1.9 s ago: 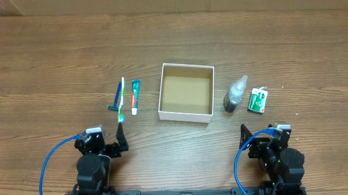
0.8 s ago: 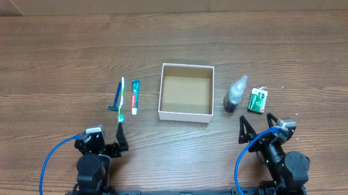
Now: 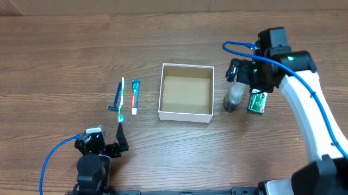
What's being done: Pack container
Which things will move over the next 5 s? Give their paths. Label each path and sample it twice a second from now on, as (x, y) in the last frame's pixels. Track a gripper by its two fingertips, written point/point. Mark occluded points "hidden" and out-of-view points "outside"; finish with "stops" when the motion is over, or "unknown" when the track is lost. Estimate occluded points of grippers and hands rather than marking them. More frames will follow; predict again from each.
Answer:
clear pump bottle with dark liquid: (235, 94) (235, 93) (222, 90) (204, 83) stops
green soap packet: (258, 101) (258, 101) (258, 101) (258, 101) (258, 101) (258, 101) (250, 97) (209, 99) (189, 102) stops
robot's left gripper: (92, 128)/(120, 124) (92, 128)/(120, 124) (92, 128)/(120, 124) (92, 128)/(120, 124) (92, 128)/(120, 124) (92, 128)/(120, 124) (92, 128)/(120, 124) (92, 128)/(120, 124) (90, 126)/(119, 122) (83, 89)/(115, 87) (92, 95)/(118, 98)
robot's right gripper: (228, 77)/(255, 83) (233, 91)/(245, 94) (216, 85)/(228, 84) (202, 82)/(217, 80) (253, 63)/(283, 73) (251, 95)/(273, 104) (253, 104)/(266, 108) (187, 93)/(199, 88) (207, 86)/(237, 85) (267, 73)/(292, 90) (267, 73)/(292, 90)

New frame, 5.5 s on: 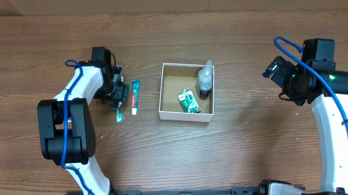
blue razor: (116, 97) (116, 97) (110, 97) (139, 81) (171, 83) (181, 91) stops
green toothbrush: (120, 100) (120, 100) (120, 100) (120, 100) (120, 100) (119, 102) (118, 105) (140, 78) (174, 91) (181, 94) (181, 94)
teal toothpaste tube: (135, 97) (135, 97) (135, 97) (135, 97) (135, 97) (135, 97) (135, 97) (135, 97) (135, 97) (134, 99) (148, 98)
robot's left gripper: (106, 97)/(125, 99) (98, 95)/(118, 96) (100, 98)/(118, 99) (119, 78)/(119, 78) (172, 79)/(179, 82) (110, 89)/(124, 89) (119, 103)/(119, 103) (172, 73)/(174, 74) (130, 74)/(146, 76) (135, 100)/(139, 100) (166, 69)/(170, 70)

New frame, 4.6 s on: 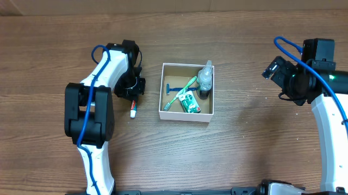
teal toothpaste tube: (134, 100) (151, 97) (150, 99) (146, 101) (170, 97) (168, 92) stops
robot's left gripper: (136, 101)/(137, 101) (172, 78)/(175, 79) (137, 84)/(149, 83) (151, 96)/(151, 96) (176, 72)/(178, 73) (91, 67)/(124, 63) (80, 67)/(112, 61) (80, 67)/(112, 61) (79, 67)/(112, 61) (83, 67)/(117, 62) (98, 116)/(127, 119)
robot's right gripper: (267, 73)/(292, 90) (267, 73)/(292, 90) (267, 73)/(292, 90) (267, 73)/(292, 90) (267, 73)/(292, 90) (267, 73)/(292, 90) (262, 66)/(289, 80) (249, 116)/(277, 118) stops

